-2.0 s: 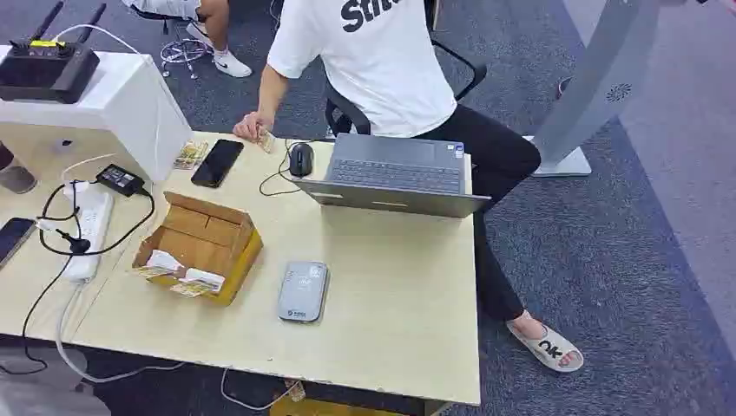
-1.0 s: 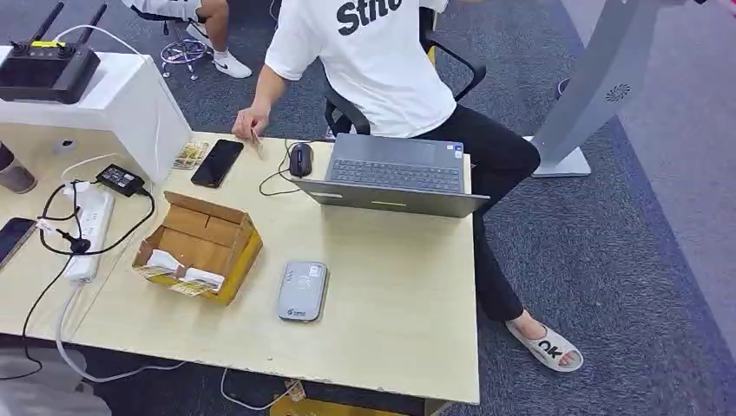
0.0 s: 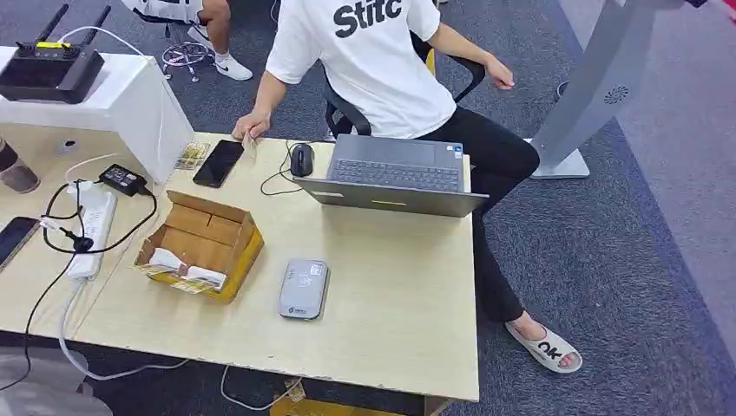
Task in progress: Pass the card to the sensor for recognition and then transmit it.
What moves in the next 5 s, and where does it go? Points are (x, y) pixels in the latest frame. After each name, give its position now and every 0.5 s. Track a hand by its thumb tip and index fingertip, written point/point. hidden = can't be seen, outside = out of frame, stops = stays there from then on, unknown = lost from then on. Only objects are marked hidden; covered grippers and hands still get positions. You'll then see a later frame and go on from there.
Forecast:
pale printed card: (250, 144) (210, 140) (171, 136) (194, 147) (191, 138) (200, 169) (207, 208) (216, 243) (240, 239) (263, 240) (270, 253)
grey card reader: (302, 291) (302, 290) (301, 290) (301, 290) (301, 290) (301, 290) (301, 290) (301, 290) (291, 292) (281, 298) (279, 299)
robot hand: outside outside (166, 147)/(124, 75) (192, 161)/(163, 76) (182, 141)/(184, 130) (191, 172)/(193, 161) (194, 210)/(198, 199) (206, 246)/(210, 236) (242, 244)/(244, 233) (262, 244)/(267, 234) (268, 256)/(272, 245)
human hand on the left: (251, 136)/(241, 140) (220, 129)/(205, 136) (190, 123)/(169, 132) (190, 132)/(207, 134) (191, 133)/(204, 142) (283, 156)/(276, 162) (243, 187)/(229, 192) (272, 205)/(266, 216) (301, 242)/(296, 256) (307, 239)/(301, 254) (303, 219)/(298, 234)
human hand on the right: (511, 78)/(512, 87) (506, 80)/(505, 90) (502, 82)/(499, 94) (501, 83)/(498, 94) (501, 83)/(498, 94) (478, 97)/(488, 106) stops

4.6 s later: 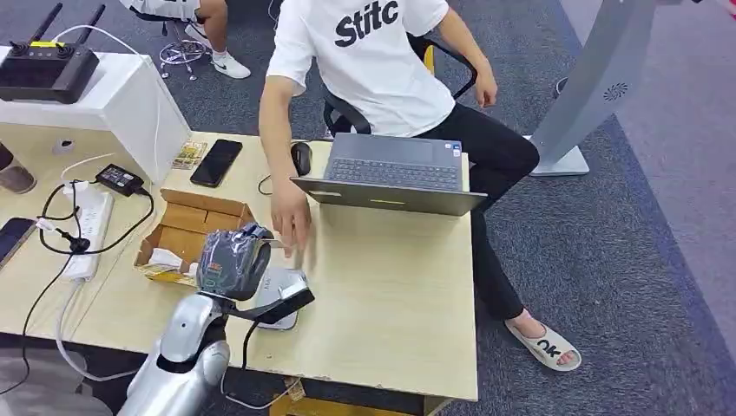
pale printed card: (268, 241) (271, 256) (274, 270) (275, 271) (271, 219) (267, 168) (262, 144) (256, 163) (254, 170) stops
robot hand: (266, 245)/(270, 234) (269, 259)/(272, 248) (271, 273)/(274, 262) (267, 274)/(269, 258) (236, 224)/(232, 187) (205, 175)/(195, 115) (188, 169)/(179, 96) (191, 230)/(194, 156) (196, 276)/(207, 206) (207, 294)/(217, 231) (208, 303)/(216, 242)
human hand on the left: (307, 236)/(301, 252) (303, 214)/(297, 229) (298, 193)/(293, 207) (292, 172)/(286, 185) (277, 155)/(270, 168) (263, 138)/(254, 151) (253, 133)/(240, 146) (249, 148)/(231, 157) (247, 154)/(229, 164) stops
human hand on the right: (478, 99)/(488, 107) (480, 97)/(490, 104) (482, 95)/(493, 102) (484, 93)/(495, 100) (485, 91)/(492, 99) (485, 89)/(489, 98) (464, 95)/(471, 107) (412, 113)/(429, 132) (394, 124)/(417, 146) stops

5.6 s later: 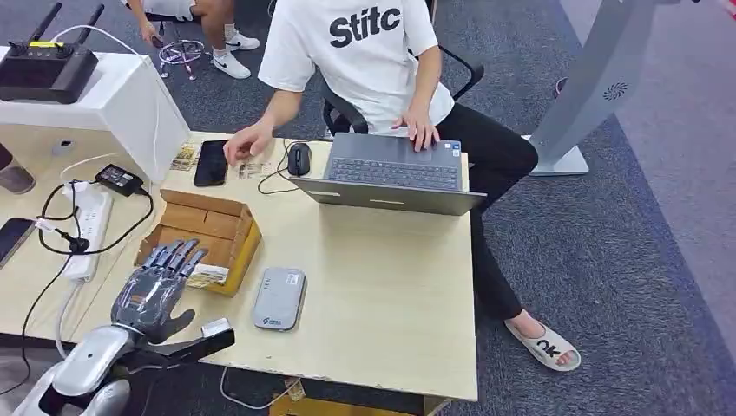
yellow printed card: hidden hidden hidden hidden hidden hidden hidden hidden (149, 174) (154, 168) (200, 163)
robot hand: (192, 311)/(205, 252) (186, 306)/(202, 247) (190, 294)/(204, 237) (202, 290)/(214, 235) (208, 288)/(216, 259) (195, 277)/(200, 262) (173, 246)/(177, 232) (149, 209)/(154, 196) (133, 179)/(138, 166) (149, 174)/(152, 160) (155, 189)/(153, 152)
human hand on the left: (247, 154)/(232, 165) (247, 154)/(232, 165) (247, 154)/(232, 165) (247, 154)/(232, 164) (247, 154)/(232, 164) (248, 154)/(232, 164) (211, 152)/(202, 165) (163, 149)/(164, 165) (125, 147)/(135, 165) (121, 147)/(146, 160) (178, 151)/(187, 160)
human hand on the right: (393, 125)/(417, 149) (399, 129)/(423, 151) (398, 128)/(423, 151) (398, 128)/(422, 151) (396, 123)/(423, 144) (375, 24)/(388, 28) (380, 4)/(391, 5) (392, 8)/(405, 11) (407, 12)/(421, 16) (434, 17)/(447, 16) (459, 34)/(468, 36)

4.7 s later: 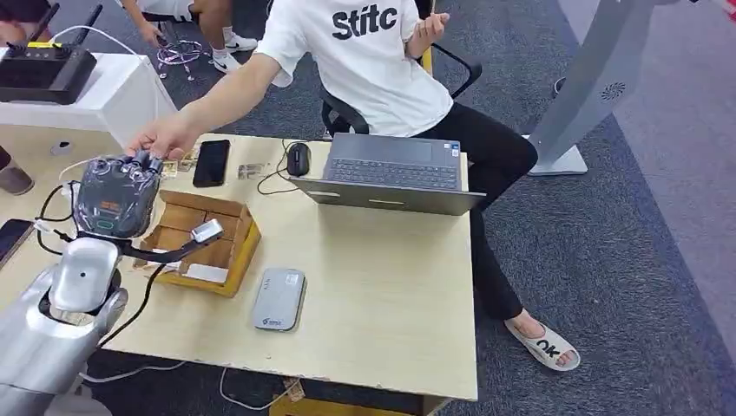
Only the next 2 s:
yellow printed card: (160, 168) (226, 159) (252, 172) stops
robot hand: (154, 175)/(158, 162) (156, 199)/(150, 145) outside outside outside
human hand on the left: (130, 149)/(154, 161) (210, 152)/(209, 159) (240, 167)/(232, 171) (316, 120)/(305, 130) (396, 125)/(397, 138)
human hand on the right: (435, 17)/(447, 16) (476, 45)/(482, 50) (488, 103)/(486, 114) (496, 110)/(488, 119) (474, 103)/(471, 111)

